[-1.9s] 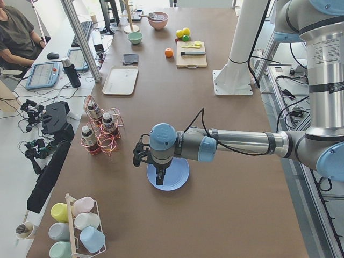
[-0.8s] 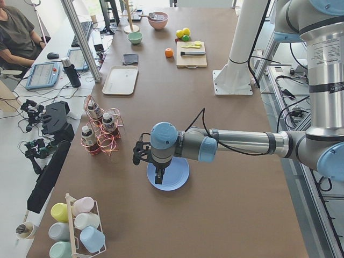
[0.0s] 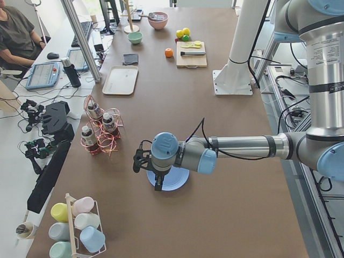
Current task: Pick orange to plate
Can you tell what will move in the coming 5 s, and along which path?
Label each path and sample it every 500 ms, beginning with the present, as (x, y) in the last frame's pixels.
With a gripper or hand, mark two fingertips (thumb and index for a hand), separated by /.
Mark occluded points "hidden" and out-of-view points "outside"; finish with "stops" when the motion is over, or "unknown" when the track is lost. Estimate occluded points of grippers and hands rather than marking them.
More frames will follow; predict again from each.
blue plate: (168, 171) (168, 171) (168, 171) (168, 170) (168, 168) (163, 153) (164, 125) (168, 93) (173, 85) (178, 78) (179, 78)
robot's left gripper: (158, 186)/(161, 166) (154, 194)/(157, 176) (155, 198)/(158, 182) (160, 195)/(163, 181) (162, 189)/(163, 185) (160, 175)/(160, 175) (157, 134)/(157, 133) (169, 103)/(169, 103) (179, 91)/(179, 90) stops
robot's right gripper: (175, 8)/(173, 4) (174, 7)/(172, 4) (174, 9)/(171, 5) (174, 9)/(171, 5) (173, 9)/(171, 5) (173, 9)/(170, 6) (167, 16)/(166, 12) (166, 33)/(165, 29) (168, 45)/(167, 40) (168, 50)/(167, 44) (168, 52)/(168, 47)

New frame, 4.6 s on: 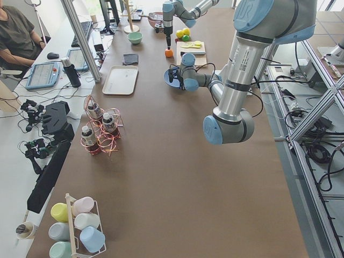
orange: (169, 53) (169, 53) (169, 53) (168, 53) (167, 53) (166, 53) (171, 59) (178, 68) (181, 74) (182, 77) (181, 78)
robot's left gripper: (180, 89)/(180, 88) (181, 89)/(181, 89) (181, 89)/(181, 89) (181, 90)/(181, 89) (181, 92)/(180, 86) (178, 92)/(177, 82) (173, 101)/(173, 90) (168, 111)/(169, 99) (167, 113)/(168, 101) stops
robot's right gripper: (168, 50)/(167, 45) (169, 53)/(168, 47) (169, 54)/(168, 49) (169, 55)/(168, 49) (169, 55)/(168, 51) (167, 55)/(166, 51) (167, 60)/(167, 55) (178, 72)/(177, 67) (181, 79)/(181, 74) stops

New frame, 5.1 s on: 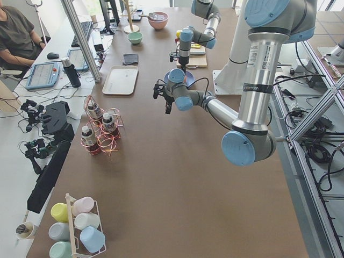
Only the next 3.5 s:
reacher tool with green handle: (41, 26) (32, 20) (23, 13) (17, 9) (25, 11) (32, 13) (46, 19) (84, 38)
hand on the left: (37, 61)/(39, 64) (31, 51)/(34, 53) (25, 41)/(29, 42) (20, 33)/(25, 34) (19, 34)/(25, 35) (19, 35)/(24, 36) (23, 37)/(28, 38) (47, 42)/(53, 46)
hand on the right: (44, 47)/(46, 49) (33, 37)/(34, 40) (23, 27)/(22, 30) (16, 21)/(14, 24) (22, 30)/(20, 34) (28, 38)/(26, 44) (35, 45)/(33, 51) (42, 41)/(41, 46)
robot's left gripper: (167, 113)/(168, 101) (165, 117)/(166, 105) (162, 142)/(164, 128) (166, 172)/(169, 155) (167, 187)/(169, 168) (161, 187)/(163, 168) stops
robot's right gripper: (181, 81)/(181, 74) (174, 66)/(174, 60) (166, 37)/(165, 32) (171, 16)/(169, 11) (174, 9)/(173, 4) stops

